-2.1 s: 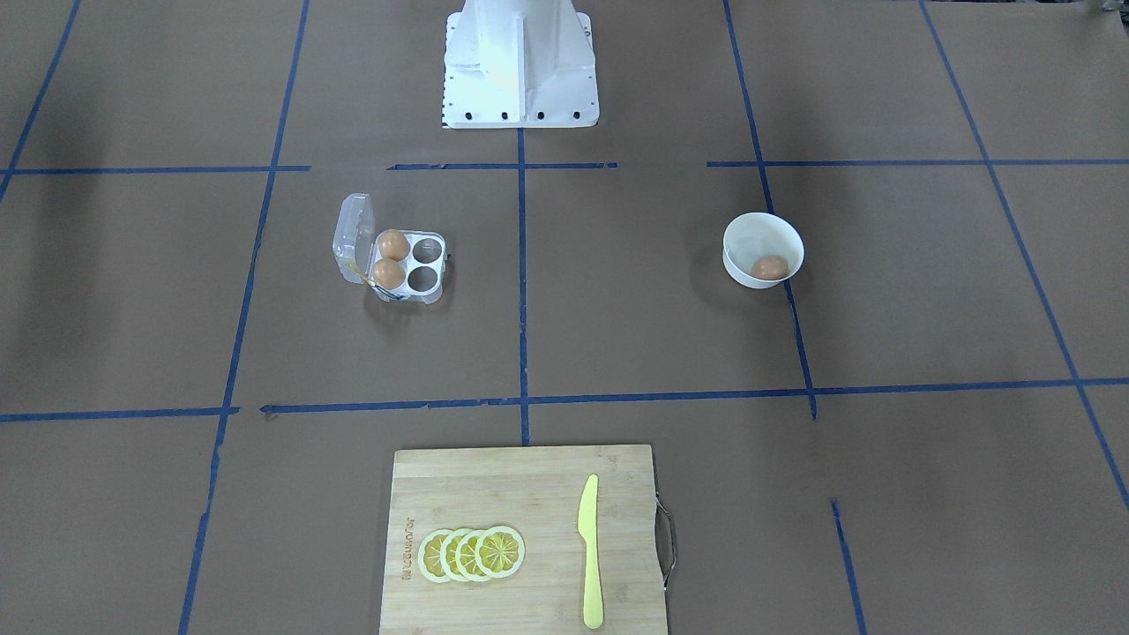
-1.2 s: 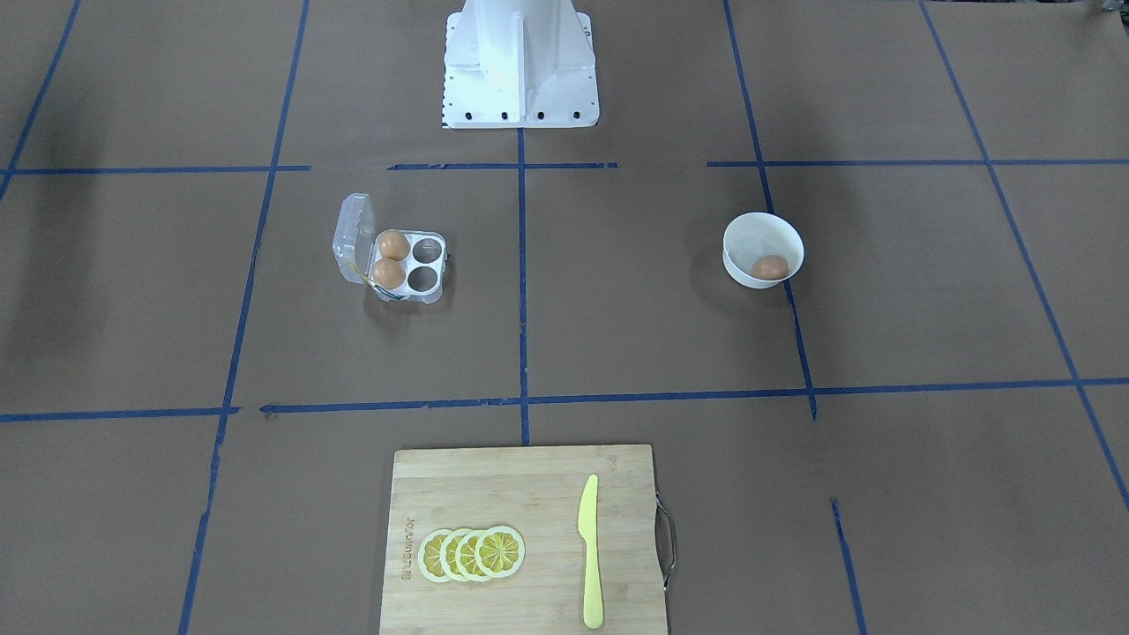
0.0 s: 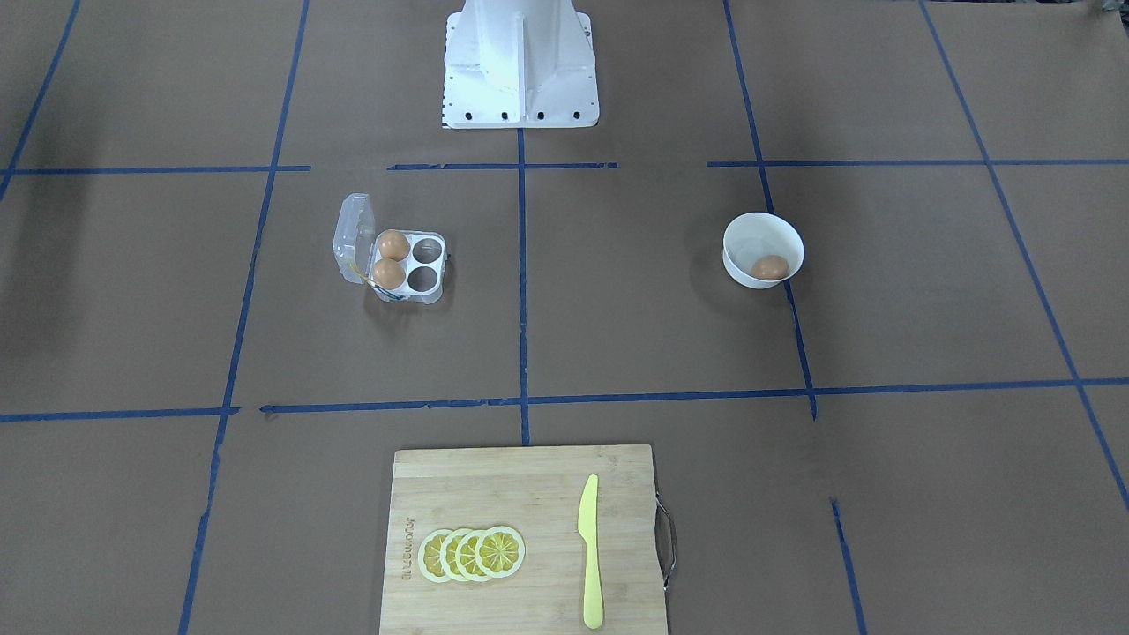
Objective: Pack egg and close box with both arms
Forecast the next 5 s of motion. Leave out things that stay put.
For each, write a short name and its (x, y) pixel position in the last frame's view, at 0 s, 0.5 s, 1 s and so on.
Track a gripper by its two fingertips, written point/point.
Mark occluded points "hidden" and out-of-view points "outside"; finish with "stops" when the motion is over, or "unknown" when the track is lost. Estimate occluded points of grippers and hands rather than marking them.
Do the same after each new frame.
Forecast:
robot's left gripper: outside outside outside outside/(1075, 243) (979, 279)/(916, 249) (843, 269)/(790, 239) (797, 265)/(758, 239) (791, 266)/(758, 241) (785, 270)/(755, 246) (777, 276)/(749, 252) (778, 280)/(751, 257)

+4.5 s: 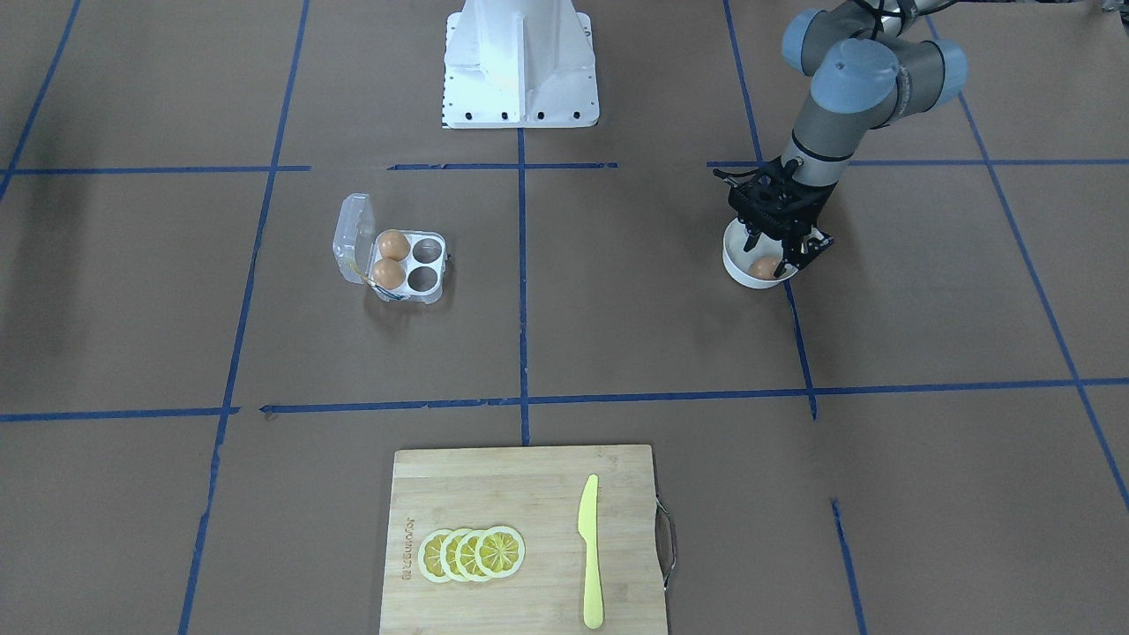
brown egg: (766, 266) (765, 266) (764, 266) (769, 263) (646, 259) (521, 254) (437, 257) (429, 251) stops
robot's left gripper: (777, 276)/(749, 253) (777, 280)/(751, 257) (777, 279)/(756, 261) (771, 268)/(746, 249) (660, 256)/(634, 238) (518, 254)/(492, 237) (452, 266)/(425, 249) (435, 255)/(408, 239) (434, 248)/(407, 233) (443, 248)/(397, 223) (476, 246)/(418, 212)
robot's right gripper: outside outside outside outside outside outside outside outside outside outside (42, 228)/outside

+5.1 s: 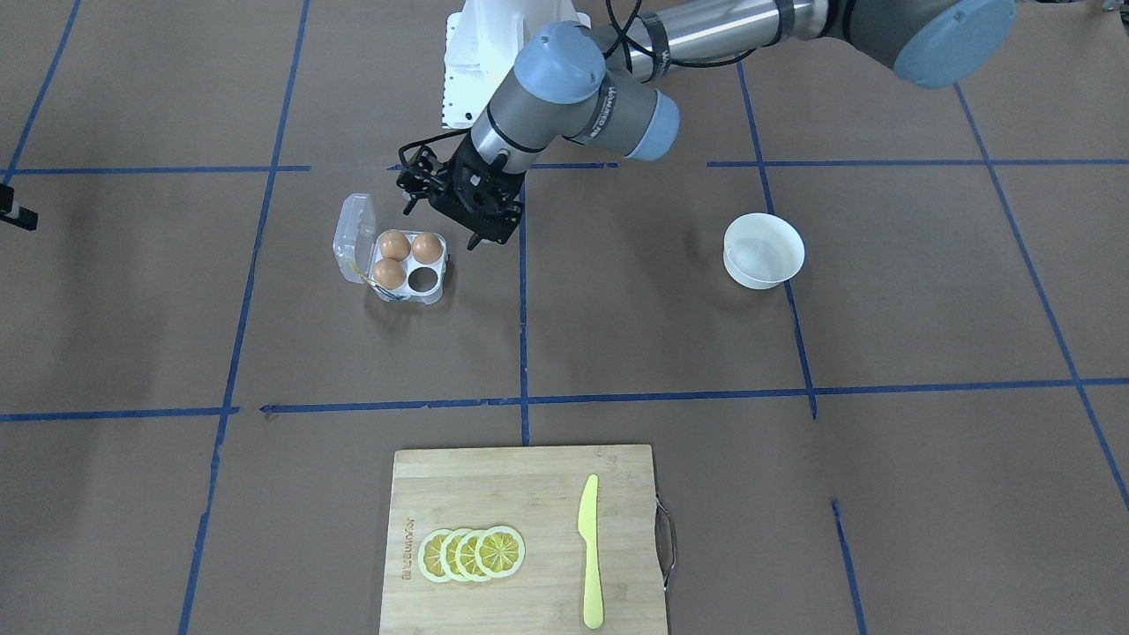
robot's left gripper: (490, 244)/(432, 209) (599, 251)/(540, 213) (662, 273)/(602, 233) (754, 294)/(692, 256) (968, 308)/(898, 273) outside/(1097, 250) outside outside stops
robot's right gripper: (64, 234)/(2, 244) (281, 252)/(225, 254) (424, 232)/(369, 230) (355, 243)/(297, 238) (113, 252)/(48, 256) outside outside outside outside stops

